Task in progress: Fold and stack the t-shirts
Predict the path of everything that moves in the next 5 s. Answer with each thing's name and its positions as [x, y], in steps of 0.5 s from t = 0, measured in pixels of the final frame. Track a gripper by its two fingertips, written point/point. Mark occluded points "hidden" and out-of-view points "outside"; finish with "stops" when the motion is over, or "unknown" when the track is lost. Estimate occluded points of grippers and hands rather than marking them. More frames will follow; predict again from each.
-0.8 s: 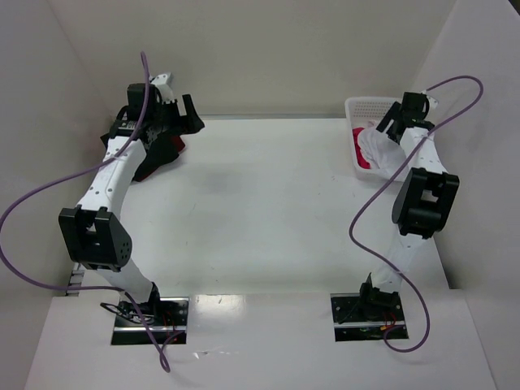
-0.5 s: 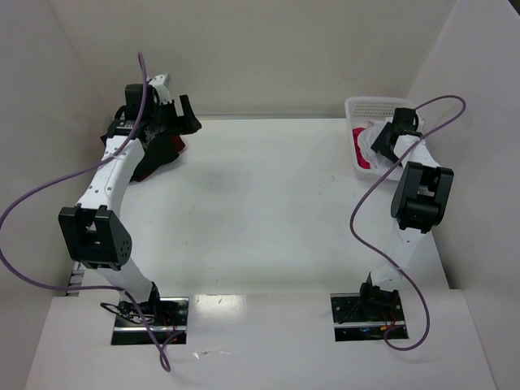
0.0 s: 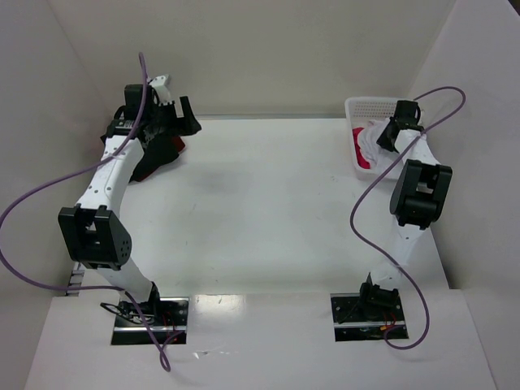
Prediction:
white t-shirt: [381, 148] [383, 140] [333, 149] [305, 147] [303, 136] [298, 133] [141, 131] [202, 211] [232, 234] stops
robot's left gripper: [177, 130]/[200, 127] [211, 128]/[225, 133] [234, 134]/[246, 139] [220, 125]/[230, 128] [258, 145]/[266, 153] [249, 127]/[249, 127] [150, 77]/[150, 77] [229, 141]/[229, 141] [213, 151]/[234, 159] [202, 208]/[224, 209] [200, 214]/[222, 211]
robot's right gripper: [384, 146]/[384, 146] [364, 86]/[364, 86] [274, 97]/[274, 97] [282, 93]/[282, 93] [275, 70]/[275, 70] [278, 57]/[278, 57] [293, 44]/[293, 44] [298, 112]/[298, 112] [286, 141]/[297, 142] [269, 192]/[283, 192] [260, 191]/[273, 189]

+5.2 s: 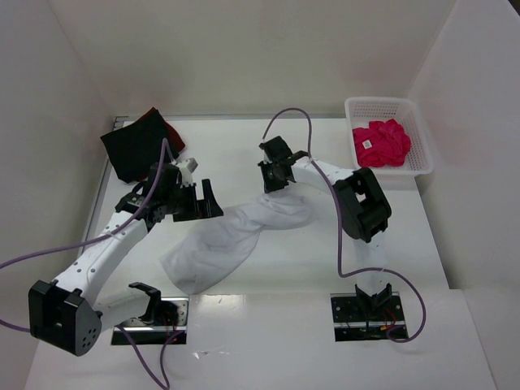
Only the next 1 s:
white t-shirt: [232, 234] [239, 216] [276, 133]
robot's left gripper: [199, 216]/[222, 213] [201, 216]/[224, 212] [207, 193]/[230, 188]
robot's right gripper: [266, 191]/[267, 191] [258, 146]/[258, 146] [262, 101]/[262, 101]

